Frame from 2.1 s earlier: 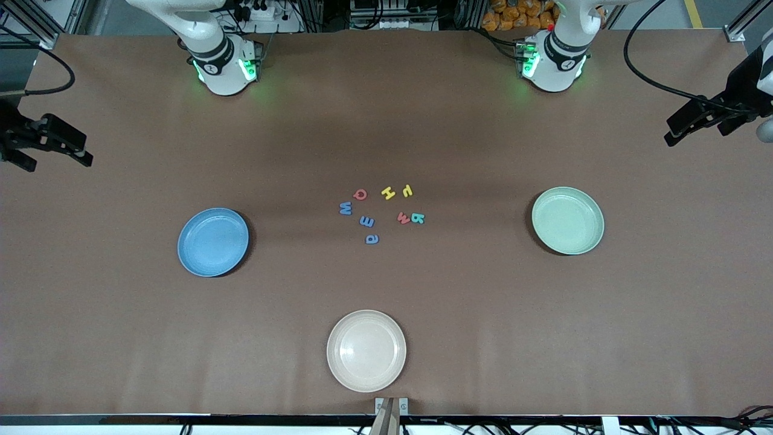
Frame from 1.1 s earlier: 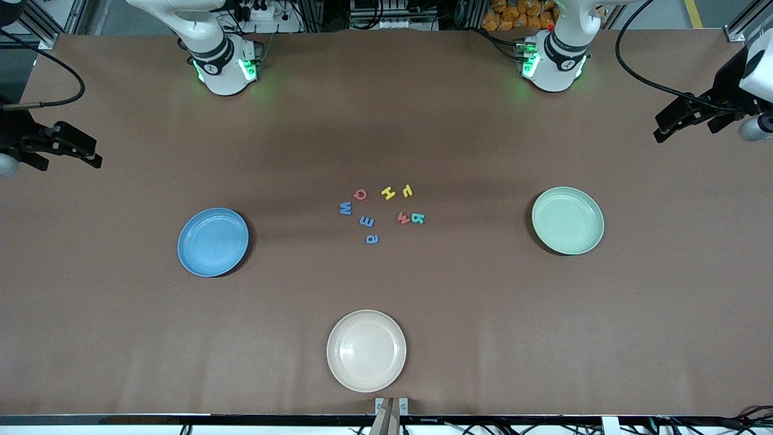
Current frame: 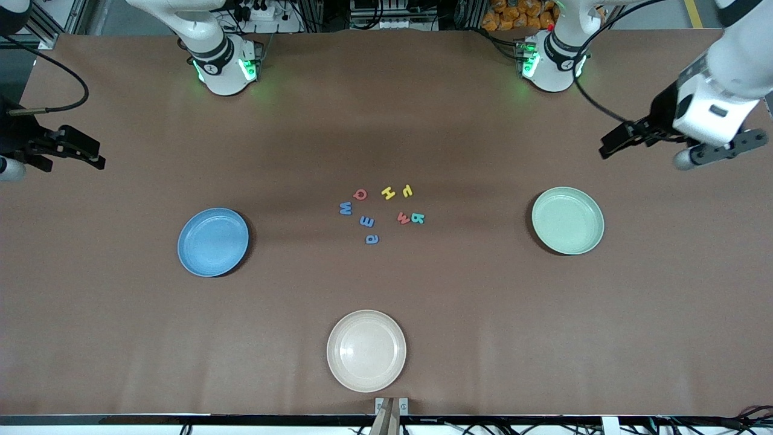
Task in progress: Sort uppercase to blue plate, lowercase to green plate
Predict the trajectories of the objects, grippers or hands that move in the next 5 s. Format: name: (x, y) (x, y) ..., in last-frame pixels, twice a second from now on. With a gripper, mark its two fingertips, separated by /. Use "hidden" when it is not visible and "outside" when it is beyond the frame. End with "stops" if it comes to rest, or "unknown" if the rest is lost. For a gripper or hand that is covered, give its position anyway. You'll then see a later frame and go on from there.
robot's left gripper: (602, 156)/(641, 144) (541, 180)/(576, 164) (477, 195)/(512, 185) (431, 199)/(465, 200) (426, 204)/(459, 210) (420, 205)/(453, 206) (414, 205)/(445, 198) (408, 209)/(436, 198) (402, 208)/(429, 197) stops
robot's right gripper: (54, 167)/(102, 165) (67, 171)/(115, 167) (94, 179)/(140, 176) (145, 203)/(188, 201) (210, 212)/(249, 211) (274, 205)/(309, 205) (308, 206)/(339, 205) (325, 202)/(353, 202) (331, 205)/(355, 205) (333, 208)/(355, 208) (338, 210)/(350, 209)

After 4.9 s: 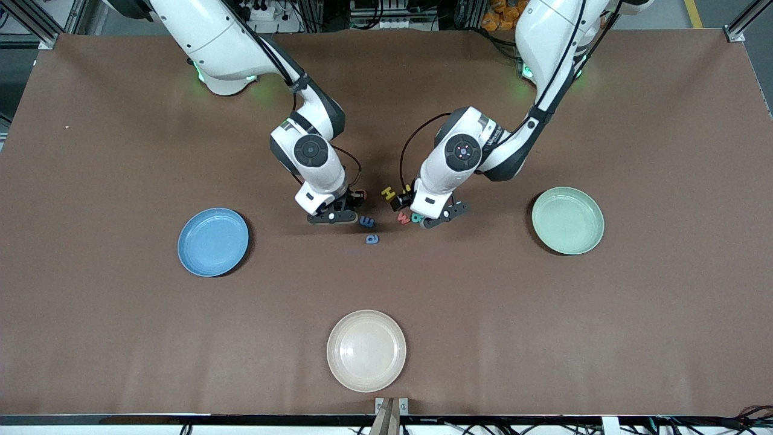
robot's left gripper: (398, 208)/(426, 196) (392, 202)/(419, 191) (394, 197)/(421, 187) (393, 193)/(421, 183) (398, 194)/(421, 186) (399, 191)/(419, 185) (400, 191)/(418, 186) (399, 193)/(415, 188) (401, 194)/(412, 191) (404, 194)/(412, 191) (436, 193)/(445, 192)
robot's right gripper: (337, 210)/(351, 209) (318, 216)/(330, 216) (249, 230)/(261, 230) (212, 235)/(224, 235) (203, 234)/(223, 234) (170, 235)/(205, 236) (149, 217)/(187, 218) (147, 217)/(186, 218) (156, 219)/(178, 219) (152, 210)/(172, 210) (118, 188)/(147, 188)

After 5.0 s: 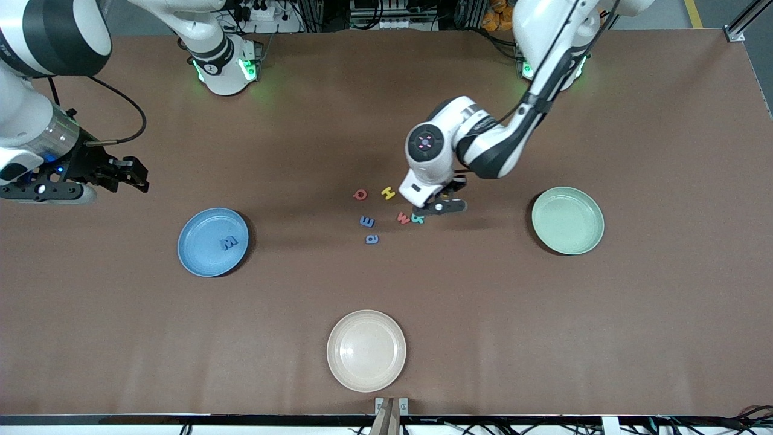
robot's left gripper: (438, 193)/(447, 192) (509, 201)/(519, 202) (549, 203)/(559, 205) (568, 207)/(577, 209) (572, 211)/(584, 213) (563, 213)/(585, 216) (532, 212)/(557, 216) (520, 214)/(546, 217) (514, 218)/(539, 219) (481, 214)/(507, 215) (424, 212)/(449, 216)
robot's right gripper: (118, 188)/(146, 188) (170, 198)/(197, 199) (275, 204)/(301, 208) (320, 196)/(344, 202) (337, 196)/(357, 206) (345, 195)/(362, 208) (352, 192)/(367, 204) (355, 196)/(363, 202) (339, 204)/(348, 210) (274, 220)/(284, 225) (207, 231)/(218, 235)

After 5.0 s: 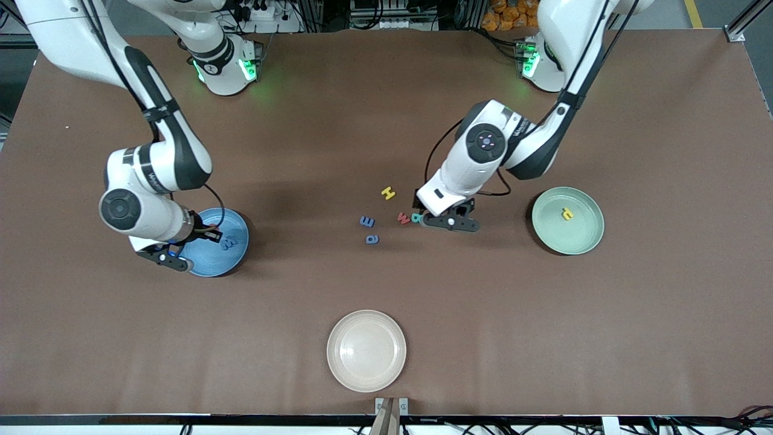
robot's left gripper: (422, 212)/(448, 216) (388, 219)/(413, 221) (366, 219)/(390, 223) (353, 217)/(378, 222) (355, 221)/(379, 225) (354, 218)/(377, 222) (359, 220)/(372, 223) (362, 222)/(375, 226) (411, 227)/(425, 232) (485, 230)/(498, 237) (524, 218)/(537, 225)
robot's right gripper: (205, 231)/(216, 235) (191, 231)/(209, 236) (170, 234)/(202, 243) (143, 217)/(181, 223) (115, 208)/(156, 214) (89, 191)/(132, 196) (63, 192)/(111, 192) (65, 190)/(111, 189) (88, 193)/(130, 190) (163, 196)/(204, 194) (268, 185)/(304, 193)

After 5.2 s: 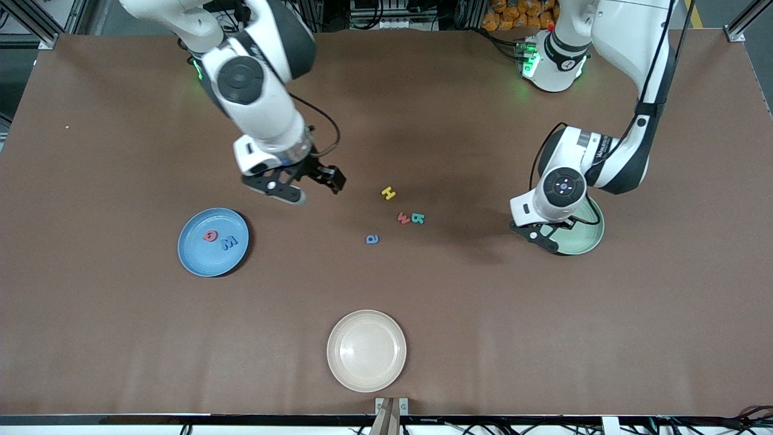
yellow uppercase H: (388, 193) (388, 193) (388, 193) hidden hidden hidden hidden hidden (277, 230) (236, 234) (227, 238)
robot's left gripper: (537, 214)/(550, 221) (556, 211)/(569, 218) (562, 212)/(583, 221) (563, 219)/(590, 229) (549, 226)/(580, 235) (543, 227)/(574, 236) (541, 227)/(570, 236) (528, 231)/(555, 238) (478, 237)/(505, 241) (432, 245)/(460, 245) (414, 249)/(442, 248)
robot's right gripper: (301, 178)/(335, 190) (356, 176)/(384, 191) (372, 183)/(392, 198) (374, 184)/(389, 200) (377, 187)/(390, 200) (382, 189)/(392, 199) (384, 193)/(391, 199) (368, 201)/(376, 208) (294, 222)/(304, 229) (218, 229)/(228, 236) (218, 235)/(229, 242)

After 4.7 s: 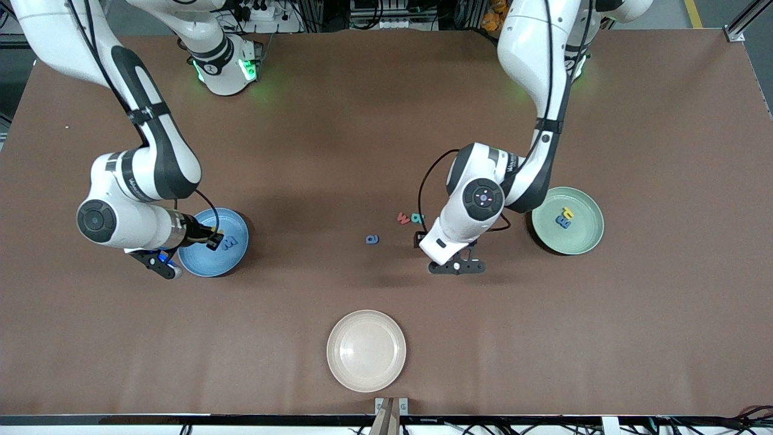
yellow uppercase H: (217, 234) (234, 241) stops
robot's left gripper: (423, 248)/(450, 248) (414, 251)/(443, 249) (407, 251)/(440, 250) (391, 246)/(425, 245) (366, 235)/(399, 240) (364, 242)/(396, 249) (357, 238)/(388, 245) (357, 238)/(387, 244) (359, 238)/(385, 243) stops
robot's right gripper: (211, 232)/(220, 237) (212, 234)/(231, 245) (186, 225)/(214, 241) (141, 208)/(177, 217) (112, 183)/(154, 188) (75, 168)/(122, 170) (68, 167)/(116, 168) (74, 166)/(123, 165) (63, 161)/(113, 160) stops

